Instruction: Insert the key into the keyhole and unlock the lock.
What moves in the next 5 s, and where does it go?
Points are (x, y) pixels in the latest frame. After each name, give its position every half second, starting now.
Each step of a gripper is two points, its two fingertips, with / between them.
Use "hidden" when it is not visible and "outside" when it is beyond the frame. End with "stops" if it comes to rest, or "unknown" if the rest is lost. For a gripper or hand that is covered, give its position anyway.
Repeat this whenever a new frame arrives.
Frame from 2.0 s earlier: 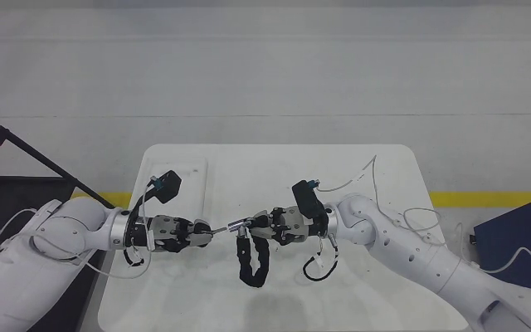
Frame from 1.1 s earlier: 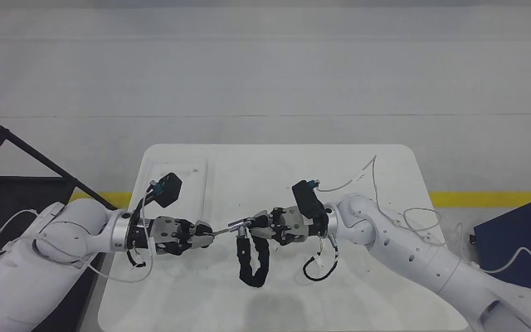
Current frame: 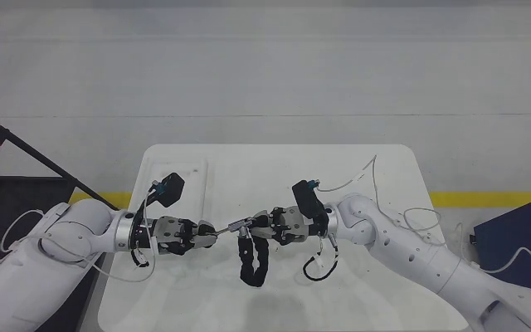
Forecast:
silver key: (219, 232) (219, 234) (220, 235) (217, 231) (219, 232) (221, 233) (222, 232) (223, 228) (223, 222) stops
robot's left gripper: (219, 239)/(218, 239) (218, 241)/(218, 241) (219, 241)/(219, 242) (217, 237)/(217, 238) (219, 240)/(219, 240) (220, 239)/(220, 239) (221, 239)/(221, 240) (226, 232)/(226, 233) (228, 223)/(228, 224) (226, 217)/(226, 217) (226, 211)/(226, 211)

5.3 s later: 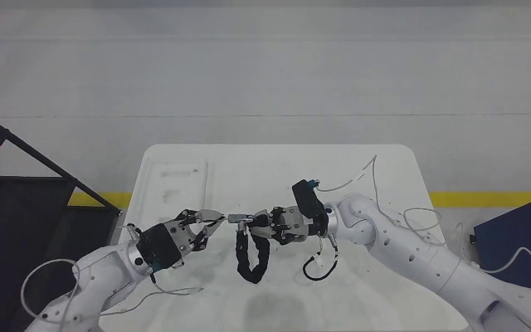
black sleeved chain lock: (251, 247) (253, 248) (252, 248) (257, 236) (262, 223) (256, 215) (246, 213) (244, 216) (241, 219) (241, 224) (240, 230)
silver key: (222, 218) (220, 227) (219, 226) (224, 213) (228, 200) (224, 192) (213, 191) (213, 192) (215, 194) (221, 197) (228, 200)
robot's left gripper: (224, 212)/(224, 212) (222, 209)/(222, 210) (220, 207)/(221, 208) (192, 180)/(208, 196) (207, 203)/(214, 220) (212, 209)/(218, 263) (230, 206)/(234, 258) (242, 208)/(247, 249) (247, 229)/(247, 229) (244, 235)/(244, 236) (236, 241)/(236, 242)
robot's right gripper: (249, 228)/(249, 227) (249, 228)/(249, 227) (249, 228)/(249, 227) (249, 224)/(249, 223) (258, 200)/(258, 199) (253, 191)/(253, 190) (242, 189)/(242, 188) (234, 193)/(234, 192) (237, 193)/(237, 193) (245, 195)/(245, 194) (250, 201)/(250, 200)

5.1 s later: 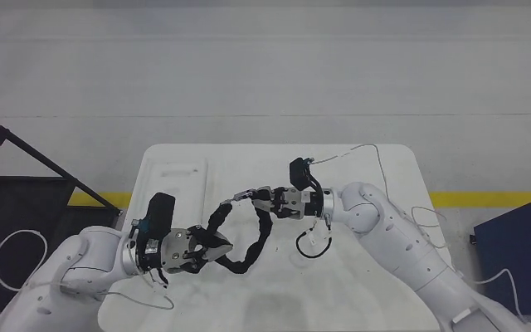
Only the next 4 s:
black sleeved chain lock: (240, 231) (251, 232) (268, 232) (278, 228) stops
silver key: (229, 201) (257, 186) (275, 191) (278, 193) (278, 197) (278, 196) (277, 197) (275, 193) (275, 192)
robot's left gripper: (234, 244)/(234, 244) (227, 250)/(227, 250) (243, 242)/(243, 242) (245, 216)/(259, 234) (210, 178)/(239, 211) (151, 181)/(167, 206) stops
robot's right gripper: (252, 200)/(252, 199) (280, 189)/(280, 188) (299, 196)/(299, 195) (302, 197)/(302, 196) (298, 201)/(299, 201) (296, 195)/(296, 195) (292, 193)/(293, 193) (289, 190)/(305, 187) (280, 186)/(305, 164)

